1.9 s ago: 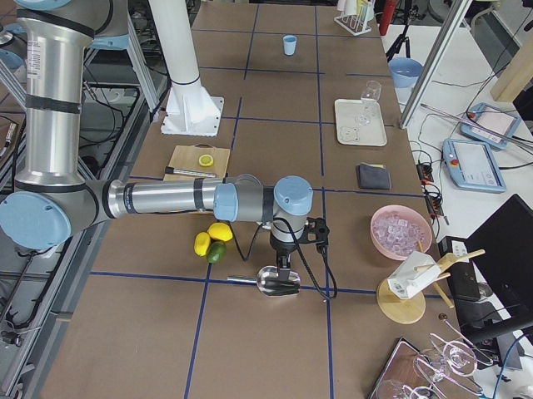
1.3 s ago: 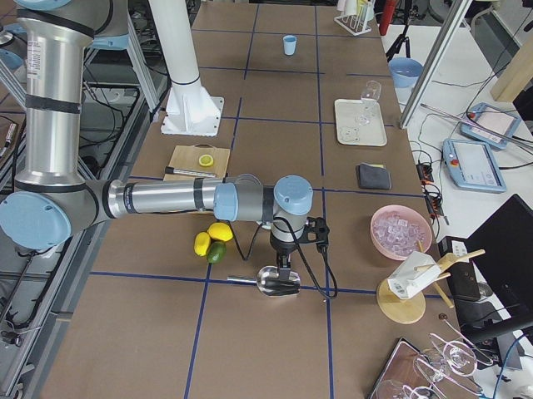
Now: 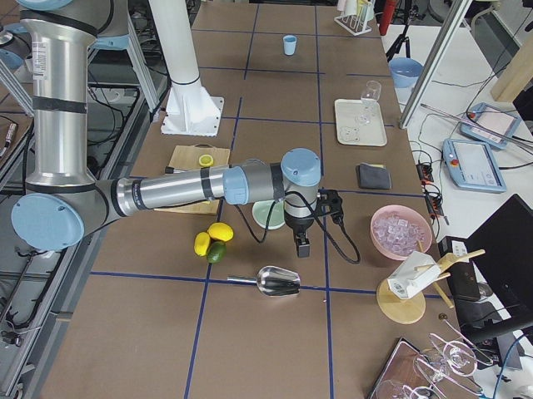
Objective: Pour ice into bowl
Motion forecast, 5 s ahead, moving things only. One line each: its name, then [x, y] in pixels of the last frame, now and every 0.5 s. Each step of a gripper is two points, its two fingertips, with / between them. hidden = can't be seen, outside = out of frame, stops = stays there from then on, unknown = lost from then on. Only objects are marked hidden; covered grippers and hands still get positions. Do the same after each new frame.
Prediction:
light green bowl: [270, 214] [270, 214] [270, 214] [271, 214] [271, 214] [287, 178] [298, 141] [295, 104] [293, 78] [291, 81] [290, 84]
robot's right gripper: [296, 227]/[301, 254] [287, 218]/[293, 243] [276, 214]/[280, 237] [274, 215]/[277, 235] [273, 226]/[273, 229] [280, 206]/[280, 207] [299, 145]/[299, 146] [294, 101]/[294, 102] [290, 86]/[290, 87] [287, 90]/[287, 91] [290, 87]/[289, 91]

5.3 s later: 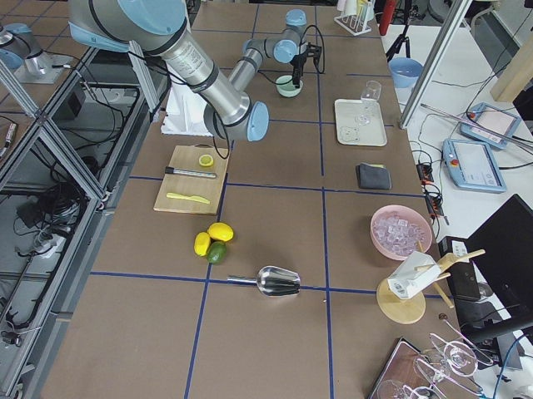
robot's left gripper: outside outside outside [305, 11]/[299, 17] [292, 14]/[287, 20] [291, 17]/[288, 23] [290, 24]/[287, 32] [284, 34]/[281, 41] [279, 39]/[278, 47] [281, 41]/[280, 49] [285, 42]/[284, 51]
robot's right gripper: [301, 78]/[298, 89] [319, 92]/[322, 107] [330, 120]/[336, 136] [332, 152]/[339, 171] [325, 186]/[335, 207] [321, 199]/[331, 221] stops

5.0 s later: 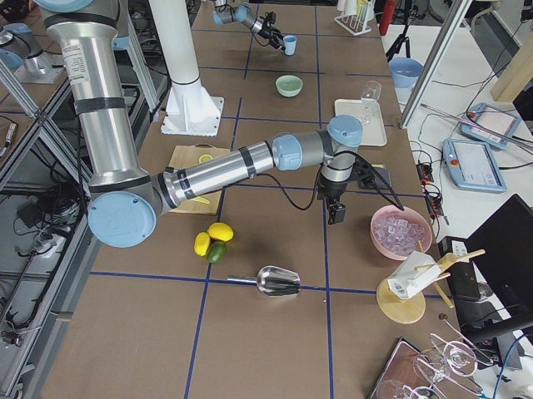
light blue cup: [290, 45] [290, 45] [290, 45] [290, 45] [291, 45] [292, 45] [292, 45] [292, 45] [293, 48] [294, 52] [296, 56]
robot's left gripper: [285, 42]/[284, 51] [287, 41]/[287, 50] [289, 42]/[290, 51] [292, 42]/[292, 50] [293, 44]/[293, 52] [294, 45]/[294, 51] [294, 44]/[294, 49] [296, 45]/[294, 50] [297, 50]/[294, 57] [301, 58]/[297, 67] [302, 55]/[298, 66]
robot's right gripper: [321, 200]/[331, 223] [322, 199]/[332, 222] [322, 198]/[333, 221] [322, 198]/[333, 220] [322, 198]/[333, 220] [323, 198]/[333, 220] [322, 197]/[333, 220] [321, 199]/[332, 222] [314, 210]/[323, 235] [308, 215]/[316, 240] [308, 215]/[316, 240]

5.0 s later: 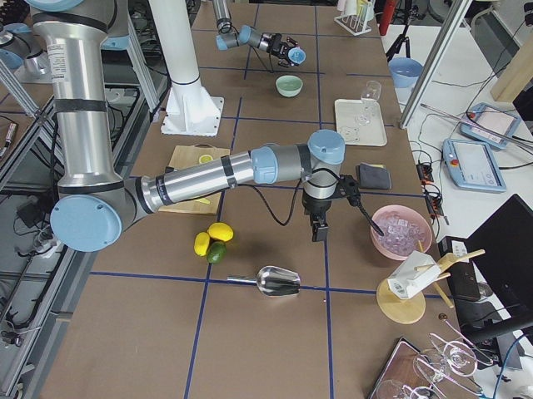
light blue cup: [296, 56] [294, 58] [293, 61] [292, 63] [293, 62] [293, 61] [293, 59] [292, 58] [289, 57] [288, 54] [287, 48]
robot's left gripper: [302, 55]/[298, 67] [300, 59]/[294, 71] [299, 61]/[294, 71] [299, 62]/[294, 71] [299, 63]/[294, 70] [299, 61]/[296, 67] [299, 60]/[296, 66] [299, 54]/[296, 63] [297, 57]/[292, 69] [295, 56]/[288, 64] [294, 51]/[288, 55]

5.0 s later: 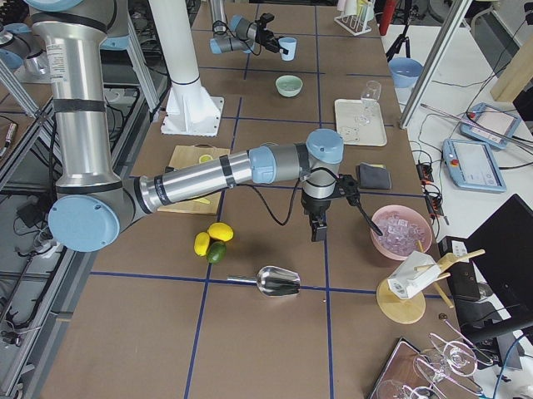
light blue cup: [287, 48] [291, 40] [294, 31] [297, 24] [297, 27] [297, 30] [294, 35] [291, 41] [288, 45] stops
robot's left gripper: [294, 51]/[288, 55] [294, 47]/[288, 52] [299, 35]/[295, 40] [300, 26]/[298, 31] [299, 29]/[298, 34] [300, 30]/[300, 35] [298, 35]/[298, 40] [294, 42]/[293, 48] [291, 46]/[290, 52] stops

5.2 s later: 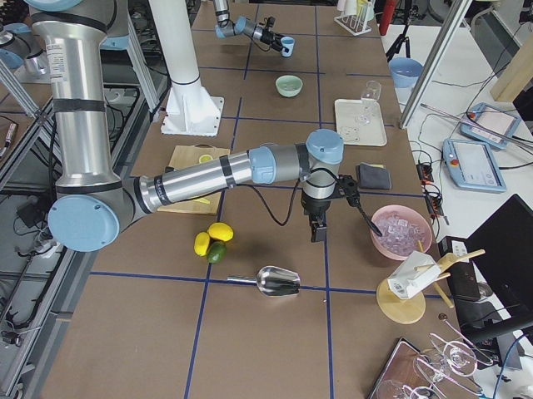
robot's left gripper: [290, 46]/[288, 53] [289, 43]/[287, 51] [293, 38]/[290, 46] [300, 31]/[296, 40] [306, 26]/[301, 37] [315, 10]/[308, 21] outside/[318, 0] outside/[303, 3] outside stops
robot's right gripper: [308, 215]/[315, 240] [308, 215]/[315, 240] [308, 215]/[315, 240] [308, 215]/[315, 240] [309, 214]/[317, 239] [310, 213]/[317, 238] [310, 212]/[317, 237] [311, 205]/[317, 229] [313, 170]/[318, 192] [312, 120]/[315, 138] [302, 97]/[302, 112]

